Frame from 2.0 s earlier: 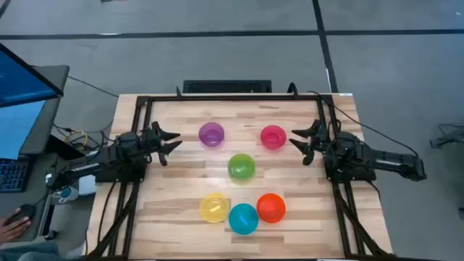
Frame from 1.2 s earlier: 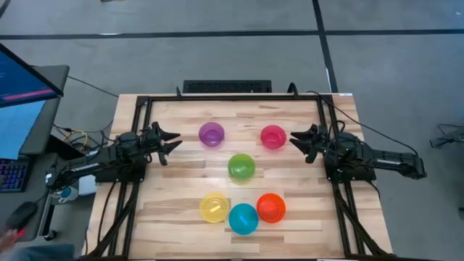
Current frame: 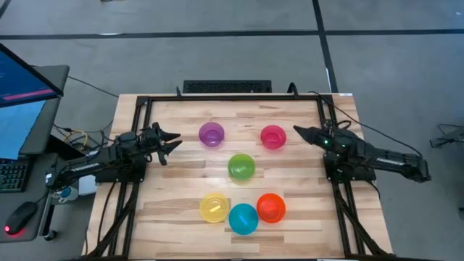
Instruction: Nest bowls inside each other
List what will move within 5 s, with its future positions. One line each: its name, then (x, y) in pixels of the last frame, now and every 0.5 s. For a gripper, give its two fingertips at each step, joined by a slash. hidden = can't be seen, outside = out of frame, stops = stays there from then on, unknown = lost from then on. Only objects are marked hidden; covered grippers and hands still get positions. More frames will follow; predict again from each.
pink bowl: (273, 137) (273, 137) (273, 137) (273, 137) (272, 137) (264, 142) (254, 149) (245, 155) (240, 167) stops
robot's right gripper: (293, 128)/(296, 129) (286, 130)/(296, 130) (278, 137)/(288, 137) (281, 138)/(289, 137) (280, 138)/(288, 137) (282, 136)/(285, 136) (276, 134)/(276, 134) (255, 150)/(255, 149) (248, 159)/(250, 158) (241, 151)/(248, 147) (230, 130)/(238, 127)

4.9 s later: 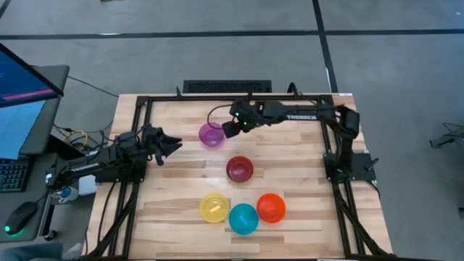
purple bowl: (212, 134) (212, 134) (212, 134) (212, 134) (212, 134) (212, 134) (213, 133) (213, 133) (213, 132) (222, 133) (235, 158)
robot's left gripper: (182, 140)/(183, 145) (179, 131)/(180, 132) (185, 138)/(187, 143) (199, 140)/(197, 146) (206, 140)/(203, 147) (208, 141)/(206, 146) (210, 143)/(210, 144) (210, 139)/(208, 146) (211, 142)/(210, 145) (217, 144)/(217, 144) (230, 173)/(230, 173)
robot's right gripper: (230, 132)/(238, 129) (236, 131)/(244, 127) (242, 132)/(250, 127) (257, 115)/(267, 112) (276, 122)/(285, 121) (278, 121)/(287, 120) (279, 122)/(288, 120) (278, 122)/(288, 120) (279, 121)/(289, 119) (281, 121)/(291, 118) (287, 117)/(296, 113)

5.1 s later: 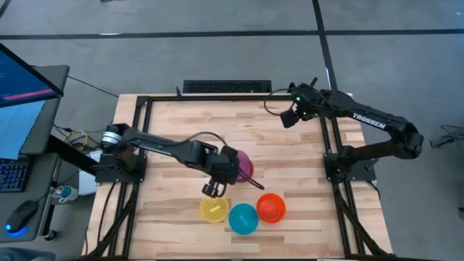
yellow bowl: (214, 207) (214, 207) (214, 207) (214, 207) (214, 207) (214, 206) (213, 201) (216, 202) (215, 199) (216, 190) (232, 168)
robot's left gripper: (228, 176)/(228, 176) (233, 182)/(233, 182) (234, 178)/(234, 178) (229, 177)/(226, 184) (209, 188)/(208, 195) (208, 191)/(208, 201) (212, 192)/(212, 202) (218, 184)/(218, 194) (213, 182)/(213, 191) (222, 176)/(222, 176) (234, 153)/(234, 153)

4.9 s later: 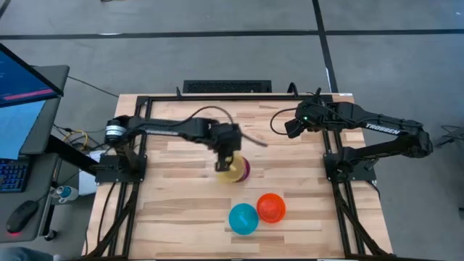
yellow bowl: (231, 167) (237, 172) (239, 176) (240, 180) (239, 179) (237, 176) (236, 174) stops
robot's left gripper: (232, 154)/(232, 154) (238, 161)/(238, 161) (237, 160)/(237, 161) (247, 167)/(247, 170) (245, 162)/(244, 165) (245, 179)/(244, 183) (244, 188)/(244, 191) (249, 182)/(249, 185) (237, 200)/(236, 206) (239, 203)/(239, 212) (238, 202)/(239, 211)
robot's right gripper: (292, 125)/(302, 121) (295, 123)/(305, 119) (283, 140)/(290, 135) (288, 173)/(292, 165) (286, 196)/(288, 189) (289, 188)/(293, 182) (289, 186)/(294, 181) (289, 186)/(294, 181) (288, 180)/(294, 177) (288, 182)/(294, 176) (292, 191)/(296, 183)

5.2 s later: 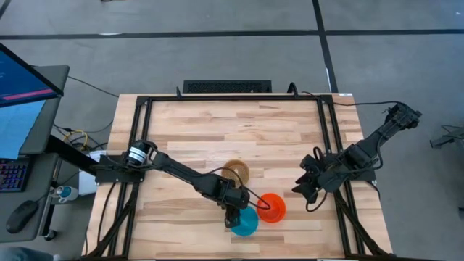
blue bowl: (244, 220) (236, 221) (241, 193) (241, 173) stops
orange bowl: (271, 208) (271, 208) (271, 208) (271, 208) (271, 208) (271, 208) (271, 208) (271, 208) (271, 208) (270, 205) (264, 194)
robot's left gripper: (237, 205)/(239, 214) (238, 206)/(238, 207) (242, 179)/(242, 179) (241, 161)/(241, 161) (241, 162)/(241, 162) (241, 163)/(241, 163) (241, 159)/(242, 166) (251, 156)/(251, 166) (248, 151)/(250, 163) (210, 152)/(212, 162) (187, 161)/(191, 170)
robot's right gripper: (293, 191)/(296, 183) (293, 187)/(298, 179) (292, 184)/(296, 176) (290, 180)/(294, 173) (287, 177)/(292, 170) (287, 177)/(292, 170) (288, 179)/(293, 172) (284, 198)/(289, 190) (276, 208)/(281, 199) (273, 194)/(274, 193) (270, 185)/(270, 185)

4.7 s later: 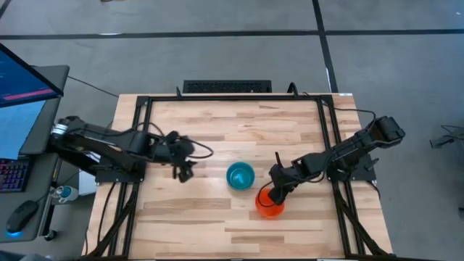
orange bowl: (270, 202) (260, 188) (246, 170) (236, 167) (231, 167) (231, 167) (234, 169) (236, 171) stops
robot's left gripper: (195, 152)/(198, 161) (190, 157)/(194, 166) (189, 140)/(192, 147) (186, 157)/(186, 162) (162, 146)/(160, 153) (161, 172)/(157, 178) (183, 152)/(182, 162) (182, 138)/(184, 148) stops
robot's right gripper: (275, 193)/(275, 193) (266, 178)/(266, 178) (254, 163)/(254, 163) (242, 159)/(243, 159) (238, 158)/(238, 158) (237, 158)/(238, 158) (245, 159)/(245, 159) (243, 164)/(244, 164) (247, 162)/(247, 161) (242, 164)/(246, 161) (244, 125)/(248, 122)

